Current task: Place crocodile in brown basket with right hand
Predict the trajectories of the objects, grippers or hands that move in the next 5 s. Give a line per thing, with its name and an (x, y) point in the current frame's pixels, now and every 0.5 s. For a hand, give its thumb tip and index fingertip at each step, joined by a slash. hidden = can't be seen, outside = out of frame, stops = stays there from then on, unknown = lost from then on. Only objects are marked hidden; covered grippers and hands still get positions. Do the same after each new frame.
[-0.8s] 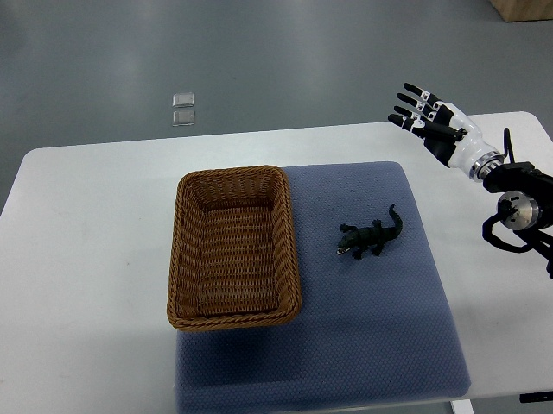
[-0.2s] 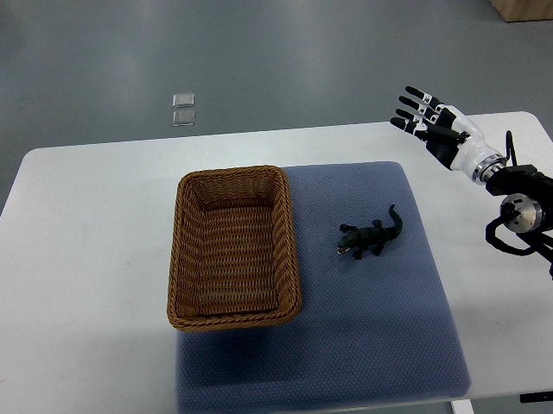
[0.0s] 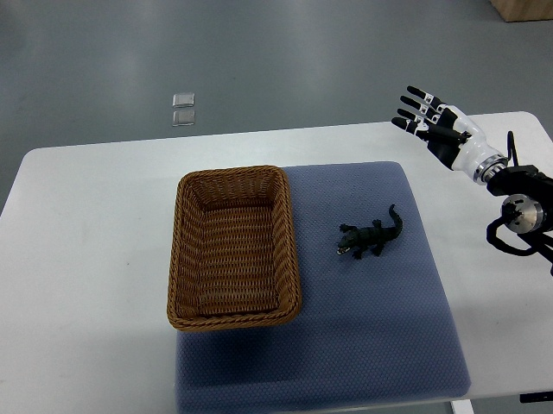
five-fingered robot hand: (416, 134)/(392, 121) (420, 131)/(397, 118) (422, 129)/(399, 115) (405, 133)/(394, 112) (368, 167)/(362, 120) (366, 225)/(311, 177) (388, 236)/(331, 199) (398, 245)/(341, 212) (395, 248)/(345, 222) (383, 249)/(342, 230) (378, 246)/(344, 232)

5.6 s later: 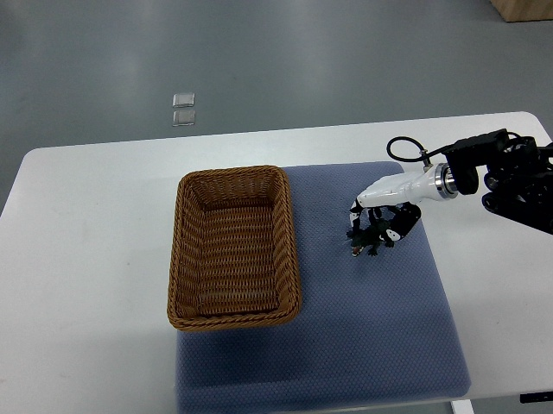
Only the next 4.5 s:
toy crocodile: (374, 231) (372, 213) (369, 196) (320, 171) (276, 159) (245, 195) (238, 235) (257, 263) stops
five-fingered robot hand: (380, 237)/(354, 231) (377, 217)/(353, 212) (374, 197)/(351, 193) (328, 171)/(302, 168) (285, 157)/(256, 155) (256, 192)/(225, 187) (239, 212)/(208, 204) (266, 190)/(241, 178) (331, 135)/(313, 127) (390, 93)/(378, 86)

